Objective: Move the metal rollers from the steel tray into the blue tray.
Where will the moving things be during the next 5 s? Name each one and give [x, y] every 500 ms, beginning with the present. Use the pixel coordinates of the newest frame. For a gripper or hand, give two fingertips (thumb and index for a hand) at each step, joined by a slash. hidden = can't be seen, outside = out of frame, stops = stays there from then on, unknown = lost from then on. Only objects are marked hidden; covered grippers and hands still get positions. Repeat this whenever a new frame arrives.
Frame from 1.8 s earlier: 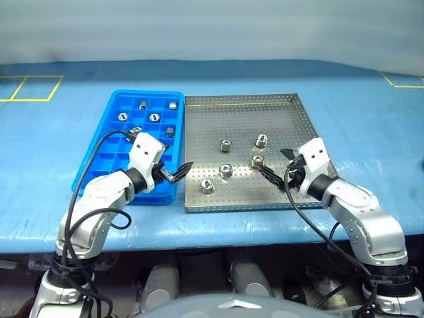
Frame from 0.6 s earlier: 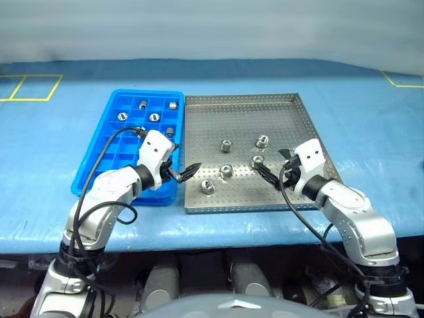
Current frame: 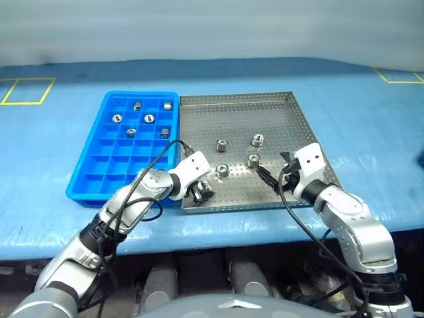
metal roller: [204, 186] [203, 182] [139, 141] [114, 132] [113, 145] [103, 151] [103, 150] hidden hidden [115, 145] [102, 151]
metal roller: [222, 171] [221, 172] [227, 172] [228, 172] [227, 172] [219, 170] [193, 150] hidden hidden hidden [82, 195]
left gripper: [215, 193]/[203, 177] [213, 184]/[202, 176] [146, 142]/[136, 138] [161, 134]/[147, 126] [231, 148]/[210, 131] [227, 171]/[213, 159] [201, 154]/[188, 145] [180, 138]/[164, 130] [173, 134]/[153, 126] [198, 134]/[176, 124] [214, 143]/[201, 135]
right gripper: [256, 166]/[280, 152] [257, 164]/[282, 152] [246, 162]/[270, 149] [245, 163]/[269, 150] [250, 166]/[275, 153] [258, 167]/[284, 155] [243, 172]/[267, 158] [230, 176]/[251, 158] [224, 175]/[244, 156] [224, 175]/[243, 156] [230, 177]/[250, 159]

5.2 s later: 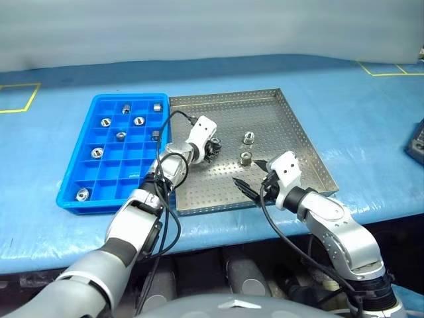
metal roller: [97, 153] [101, 151] [107, 149] [113, 146] [110, 146] [113, 145] [128, 139] [134, 137] [128, 140] [120, 143] [112, 146]
metal roller: [82, 195] hidden hidden hidden hidden [97, 184] [111, 176] hidden hidden hidden hidden
metal roller: [215, 144] hidden hidden hidden [125, 164] hidden [140, 157] [146, 156] hidden hidden hidden
metal roller: [246, 158] [249, 159] [254, 161] [258, 162] [256, 159] [188, 129] [161, 134] [168, 144] [162, 144] [157, 145] [151, 146]
metal roller: [248, 138] [252, 139] [258, 140] [263, 142] [260, 141] [263, 142] [278, 147] [284, 150] hidden hidden [219, 166]
metal roller: hidden hidden hidden [303, 165] [299, 164] [303, 166] [317, 174] [323, 178] [317, 175] [310, 171] [302, 166]
left gripper: [221, 146]/[211, 139] [207, 144]/[194, 136] [194, 142]/[176, 133] [181, 139]/[159, 130] [187, 150]/[166, 138] [168, 179]/[148, 164] [140, 168]/[115, 158] [160, 160]/[136, 150] [172, 156]/[150, 147] [175, 153]/[153, 143] [178, 150]/[156, 140]
right gripper: [233, 178]/[253, 161] [236, 171]/[257, 159] [244, 165]/[263, 155] [251, 158]/[268, 152] [250, 161]/[262, 155] [181, 136]/[194, 126] [156, 141]/[166, 131] [186, 115]/[200, 106] [224, 121]/[238, 113] [223, 133]/[238, 124] [221, 145]/[238, 135]

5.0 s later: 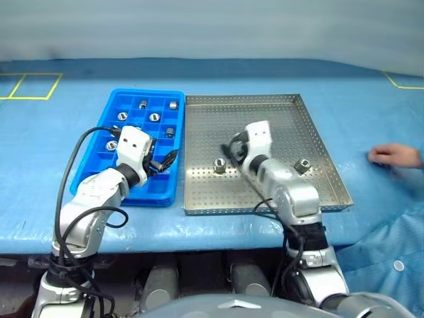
metal roller: hidden hidden hidden hidden [99, 181] [100, 181] [100, 180] [101, 180] [101, 181] [97, 184] [93, 186]
metal roller: [219, 166] [227, 172] [224, 153] [219, 150] [211, 144] [209, 139] [206, 134] [203, 130] [200, 125] [193, 121] hidden
left gripper: [178, 150]/[156, 140] [180, 154]/[158, 144] [178, 154]/[157, 143] [178, 154]/[156, 144] [179, 156]/[158, 145] [178, 157]/[157, 146] [177, 158]/[156, 147] [176, 159]/[156, 148] [185, 149]/[165, 139] [209, 123]/[188, 114] [211, 134]/[190, 123]
right gripper: [221, 145]/[238, 135] [210, 164]/[228, 154] [219, 162]/[227, 153] [207, 157]/[225, 146] [206, 139]/[222, 130] [207, 134]/[222, 126] [208, 130]/[222, 122] [204, 127]/[221, 118] [211, 131]/[231, 121] [227, 134]/[256, 124] [233, 144]/[262, 137]
human hand: [372, 159]/[369, 156] [374, 166]/[372, 162] [375, 166]/[372, 163] [374, 165]/[372, 162] [374, 165]/[372, 162] [375, 166]/[372, 163] [377, 167]/[373, 164] [377, 167]/[374, 164] [330, 149]/[326, 148] [209, 103]/[204, 105] [257, 101]/[250, 101]

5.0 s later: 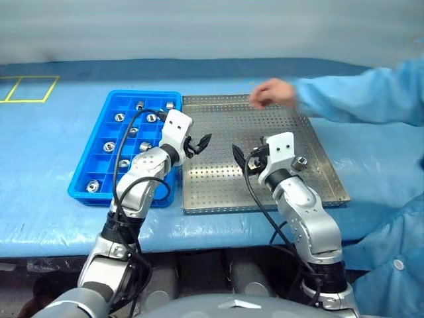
metal roller: [109, 146] [111, 146] [116, 144] [118, 143] [118, 143] [117, 144] [117, 144] [117, 144] [122, 142] [125, 140] hidden
metal roller: [124, 164] hidden hidden hidden hidden hidden hidden hidden [134, 160] stops
metal roller: [146, 147] hidden [154, 146] [155, 145] hidden hidden hidden hidden [156, 144] [160, 143] [154, 143]
metal roller: hidden [189, 139] [201, 140] [259, 152] hidden [262, 160] [246, 161] [246, 161] [227, 170] [210, 174] [204, 173]
metal roller: [299, 164] [301, 164] [307, 168] [307, 169] hidden hidden [305, 168] [305, 168] [310, 170] [313, 172] [309, 170]
left gripper: [211, 134]/[190, 123] [179, 143]/[158, 131] [176, 156]/[155, 143] [174, 156]/[155, 142] [182, 156]/[162, 142] [182, 156]/[162, 142] [181, 156]/[161, 142] [180, 156]/[160, 142] [151, 158]/[129, 146] [156, 160]/[133, 147] [160, 160]/[140, 146]
right gripper: [233, 144]/[262, 137] [211, 159]/[233, 149] [199, 144]/[220, 134] [204, 152]/[225, 143] [262, 133]/[282, 127] [260, 137]/[280, 131] [233, 156]/[253, 149] [239, 158]/[250, 152] [194, 140]/[210, 133] [201, 178]/[219, 164] [200, 178]/[212, 168]
human hand: [257, 101]/[250, 101] [274, 125]/[267, 125] [205, 142]/[196, 138] [304, 120]/[297, 116] [295, 142]/[289, 138] [306, 124]/[302, 119] [348, 154]/[343, 150] [393, 178]/[382, 169] [394, 176]/[386, 174] [239, 97]/[235, 95] [157, 146]/[149, 140]

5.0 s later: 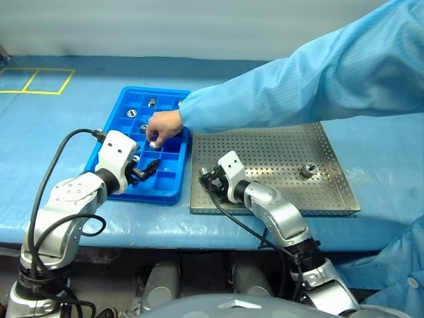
metal roller: hidden hidden [125, 140] [128, 139] [116, 144] [113, 145] hidden [123, 140] [124, 140] [121, 142] [114, 145]
metal roller: [154, 143] [201, 151] [247, 159] [259, 161] [254, 160] [241, 157] [216, 147] [161, 162] [164, 179] hidden hidden
metal roller: [204, 173] [187, 163] [169, 154] [176, 161] hidden hidden [162, 164] hidden hidden hidden hidden
metal roller: [309, 170] [311, 171] [314, 173] [317, 174] [306, 168] [302, 166] [301, 166] [312, 172] [313, 173] [310, 171] [304, 167]
left gripper: [160, 160]/[140, 146] [145, 160]/[124, 149] [130, 160]/[108, 152] [133, 162]/[113, 154] [196, 160]/[177, 146] [199, 162]/[181, 146] [167, 159]/[148, 144] [131, 159]/[109, 147] [138, 158]/[118, 145] [162, 160]/[143, 145] [190, 164]/[172, 147]
right gripper: [200, 178]/[212, 168] [183, 170]/[195, 159] [165, 162]/[177, 150] [172, 160]/[186, 149] [230, 154]/[248, 148] [229, 155]/[247, 149] [206, 148]/[223, 141] [151, 167]/[168, 155] [147, 171]/[166, 157] [195, 163]/[216, 154] [262, 163]/[284, 157]
human hand: [157, 146]/[149, 140] [261, 158]/[254, 154] [365, 171]/[358, 167] [415, 229]/[407, 207] [404, 215]/[396, 197] [399, 210]/[392, 193] [397, 208]/[393, 193] [404, 212]/[409, 206] outside outside outside

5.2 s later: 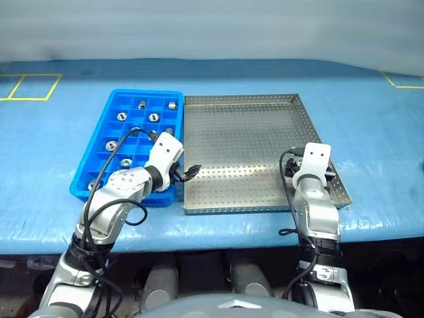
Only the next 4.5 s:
metal roller: [111, 146] [112, 146] [117, 143] [127, 139] [130, 138] [132, 137] [138, 136] [134, 137] [128, 139] [122, 141]
metal roller: [94, 185] [94, 185] hidden hidden hidden hidden hidden hidden [111, 175] hidden
metal roller: [126, 163] [126, 162] hidden [140, 157] [142, 156] [144, 156] [149, 154] hidden hidden hidden
metal roller: hidden hidden [160, 184] [167, 182] [170, 182] [171, 181] [175, 180] [172, 181] [167, 182] [163, 183]
metal roller: hidden hidden [167, 163] [175, 161] [178, 161] [179, 160] [184, 160] [180, 160] [175, 161] [171, 162]
metal roller: [301, 165] hidden [223, 142] [186, 136] [176, 133] [175, 136] [174, 141] [169, 143] [162, 144] [157, 146]
left gripper: [201, 165]/[184, 148] [190, 164]/[172, 149] [158, 161]/[137, 148] [143, 166]/[122, 156] [145, 169]/[124, 160] [146, 173]/[124, 165] [146, 175]/[124, 167] [158, 172]/[138, 161] [165, 170]/[148, 156] [162, 172]/[144, 157]
right gripper: [290, 162]/[311, 158] [277, 159]/[293, 154] [215, 144]/[228, 135] [178, 141]/[190, 131] [168, 137]/[181, 127] [166, 139]/[180, 130] [162, 141]/[178, 131] [191, 151]/[209, 138] [218, 164]/[236, 149] [229, 175]/[247, 160]

